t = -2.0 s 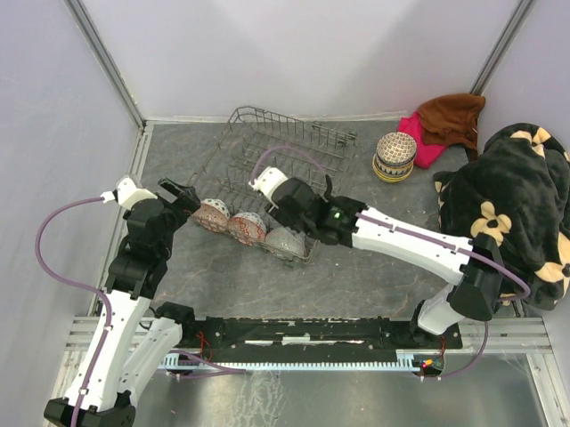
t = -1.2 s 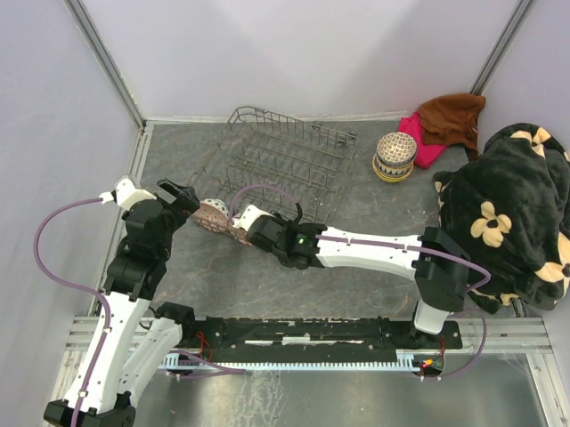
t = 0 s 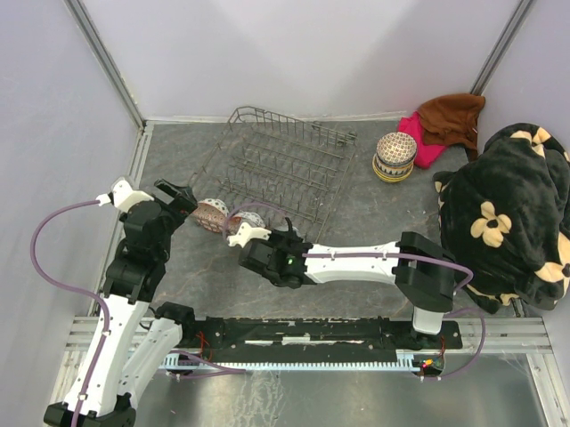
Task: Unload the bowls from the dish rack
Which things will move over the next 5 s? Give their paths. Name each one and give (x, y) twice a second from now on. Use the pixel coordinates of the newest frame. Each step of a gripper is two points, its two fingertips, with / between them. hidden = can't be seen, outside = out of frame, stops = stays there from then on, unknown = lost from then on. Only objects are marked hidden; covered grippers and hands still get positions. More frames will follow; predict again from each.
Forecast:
grey patterned bowl: hidden hidden hidden (307, 169) (364, 130) (385, 147) (386, 140) (391, 141) (394, 145) stops
robot's right gripper: (292, 232)/(292, 232) (291, 227)/(291, 227) (292, 217)/(292, 217) (314, 167)/(314, 167) (398, 99)/(398, 99) (402, 147)/(402, 147) (404, 140)/(404, 140) (413, 142)/(413, 142) (415, 147)/(415, 147) (414, 151)/(414, 151) (411, 145)/(423, 148)

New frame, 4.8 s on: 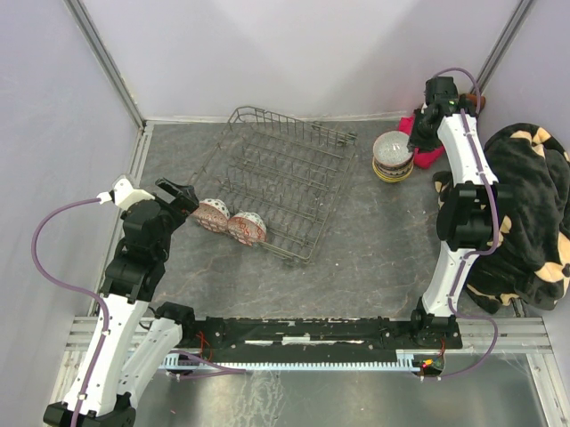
red patterned bowl: (247, 228) (247, 228) (247, 228) (247, 228) hidden hidden (247, 228) (248, 227) (252, 221) (262, 202) (294, 187)
robot's left gripper: (167, 207)/(190, 187) (167, 208)/(190, 188) (166, 208)/(190, 188) (157, 211)/(181, 189) (148, 216)/(172, 192) (142, 217)/(166, 193) (138, 217)/(161, 193) (127, 220)/(149, 194) (126, 222)/(147, 195) (126, 222)/(147, 196) (130, 220)/(152, 195)
robot's right gripper: (411, 150)/(418, 152) (417, 129)/(430, 132) (339, 151)/(353, 146) (259, 211)/(268, 198) (248, 234)/(253, 222) (249, 226)/(251, 221) (249, 221)/(250, 219) (250, 218)/(250, 218) (253, 217)/(253, 217) (256, 200)/(256, 200) (311, 160)/(311, 160)

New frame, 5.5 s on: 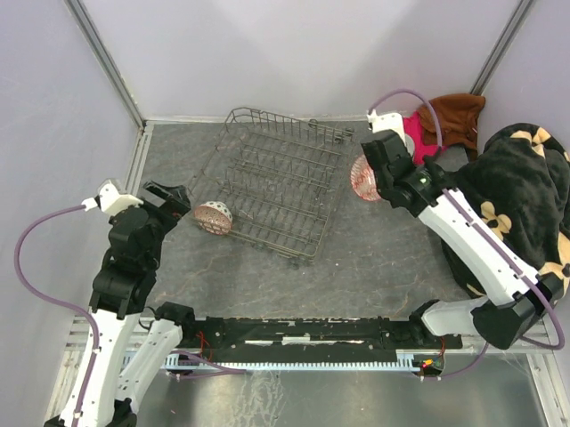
red patterned bowl: (368, 178) (375, 216) (369, 216) (368, 209) stops
robot's left gripper: (158, 208)/(182, 187) (168, 204)/(191, 185) (168, 203)/(192, 184) (168, 203)/(191, 184) (164, 204)/(188, 184) (144, 212)/(167, 188) (120, 229)/(139, 201) (111, 236)/(129, 207) stops
robot's right gripper: (392, 171)/(392, 171) (393, 214)/(393, 214) (388, 214)/(388, 214) (382, 211)/(391, 213) (384, 194)/(401, 196) (266, 195)/(280, 185) (213, 216)/(222, 203) (207, 219)/(214, 209) (214, 212)/(218, 206) (219, 206)/(219, 206) (219, 205)/(219, 205)

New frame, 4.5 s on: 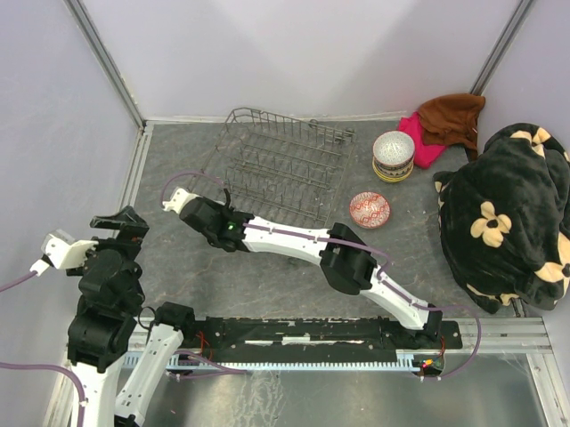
dotted bowl with floral inside: hidden (212, 216) (208, 212) (205, 203) (228, 171) (301, 152) (360, 179) (372, 202) (372, 204) stops
robot's left gripper: (111, 237)/(127, 207) (110, 235)/(127, 205) (111, 235)/(128, 205) (110, 236)/(127, 206) (111, 235)/(127, 206) (149, 210)/(170, 186) (183, 197)/(206, 179) stops
robot's right gripper: (219, 206)/(219, 206) (219, 205)/(219, 205) (216, 200)/(216, 200) (212, 193)/(212, 193) (228, 164)/(228, 164) (327, 132)/(327, 132) (394, 180)/(394, 180) (393, 207)/(393, 207) (390, 207)/(390, 207) (388, 209)/(388, 209) (387, 212)/(387, 212)

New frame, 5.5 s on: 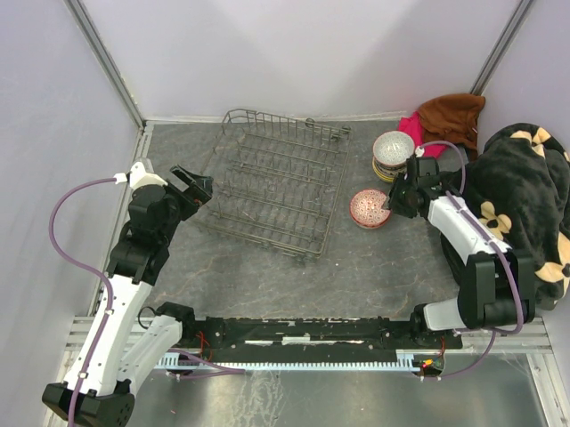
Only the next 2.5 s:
robot's left gripper: (187, 196)/(210, 178) (186, 198)/(209, 182) (179, 213)/(200, 198) (178, 229)/(197, 215) (175, 236)/(194, 223) (174, 238)/(193, 225)
robot's right gripper: (384, 207)/(393, 211) (386, 199)/(413, 209) (405, 220)/(433, 232) (416, 238)/(442, 253) (429, 240)/(456, 257) (429, 241)/(456, 257)

